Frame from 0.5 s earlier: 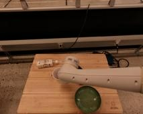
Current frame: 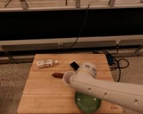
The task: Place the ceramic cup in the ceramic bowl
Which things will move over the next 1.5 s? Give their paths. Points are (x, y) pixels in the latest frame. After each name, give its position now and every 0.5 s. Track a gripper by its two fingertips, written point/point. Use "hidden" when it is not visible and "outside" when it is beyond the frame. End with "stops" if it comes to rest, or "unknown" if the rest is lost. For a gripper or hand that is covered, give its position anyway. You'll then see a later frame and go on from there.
white ceramic cup: (70, 80) (83, 86) (88, 90) (90, 96)
robot's right gripper: (74, 86)/(74, 85) (87, 96)/(83, 88) (93, 105)/(86, 87) (94, 107)/(88, 89)

